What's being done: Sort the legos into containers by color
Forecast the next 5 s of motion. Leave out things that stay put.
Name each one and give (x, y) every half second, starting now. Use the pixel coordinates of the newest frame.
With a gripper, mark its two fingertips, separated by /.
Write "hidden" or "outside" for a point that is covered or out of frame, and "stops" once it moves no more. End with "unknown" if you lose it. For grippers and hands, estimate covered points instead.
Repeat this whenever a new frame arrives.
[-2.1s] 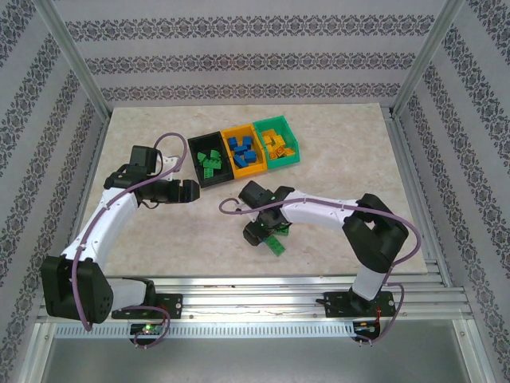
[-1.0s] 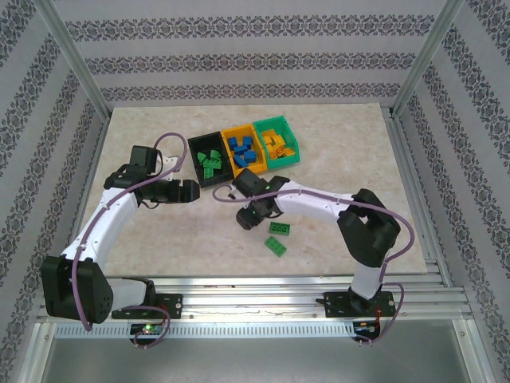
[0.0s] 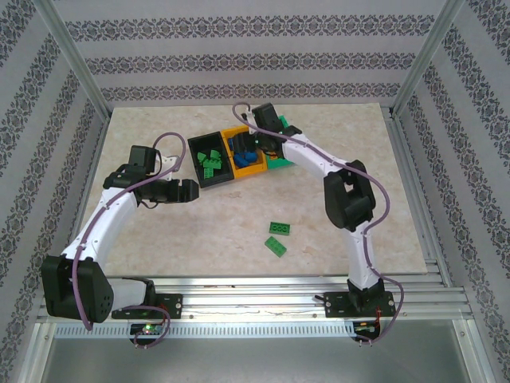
green lego brick: (280, 228) (280, 228) (280, 229) (280, 230) (281, 230) (277, 218) (273, 209) (252, 193) (211, 164) (201, 154) (200, 152)
robot's left gripper: (178, 194)/(197, 193) (180, 194)/(198, 193) (181, 194)/(199, 193) (181, 194)/(199, 193) (181, 194)/(199, 193) (187, 195)/(204, 192) (192, 196)/(207, 192) (191, 197)/(207, 193) (182, 194)/(197, 189) (181, 194)/(196, 190) (214, 206)/(231, 206)
robot's right gripper: (236, 143)/(249, 141) (263, 203)/(278, 198) (272, 231)/(288, 225) (270, 232)/(284, 225) (275, 230)/(282, 226) (271, 214)/(277, 212) (269, 209)/(276, 207) (248, 187)/(254, 186) (205, 144)/(216, 144) (218, 167)/(231, 166) (269, 180)/(282, 181)

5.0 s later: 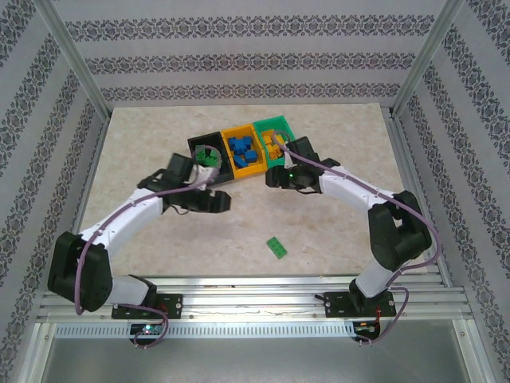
green lego brick: (277, 247) (277, 247) hidden hidden hidden hidden (213, 160) stops
robot's left gripper: (213, 205)/(229, 206) (262, 235)/(279, 246) (271, 239)/(284, 258) (270, 242)/(279, 256) (260, 217)/(271, 229) (210, 159)/(226, 165) (200, 142)/(224, 150) (178, 167)/(202, 170) (144, 183)/(170, 174) (125, 202)/(151, 190) (125, 198)/(153, 189)
robot's right gripper: (269, 179)/(282, 180) (306, 181)/(319, 185) (313, 184)/(326, 189) (312, 185)/(325, 190) (311, 186)/(324, 190) (310, 186)/(322, 191) (311, 185)/(324, 190) (313, 179)/(327, 183) (330, 161)/(348, 164) (345, 172)/(374, 179) (343, 177)/(371, 182)

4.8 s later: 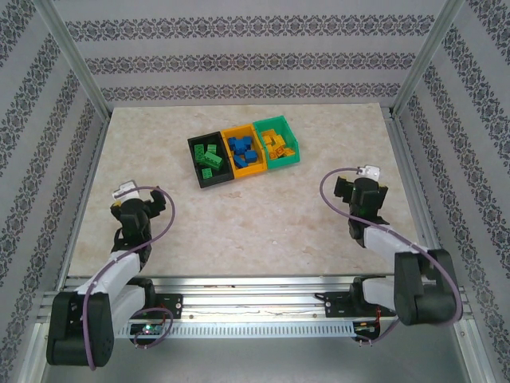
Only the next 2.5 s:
robot's left gripper: (124, 199)/(151, 189) (129, 195)/(156, 187) (143, 183)/(170, 179) (147, 178)/(174, 176) stops
robot's right gripper: (346, 178)/(374, 185) (335, 176)/(363, 179) (328, 176)/(355, 175) stops

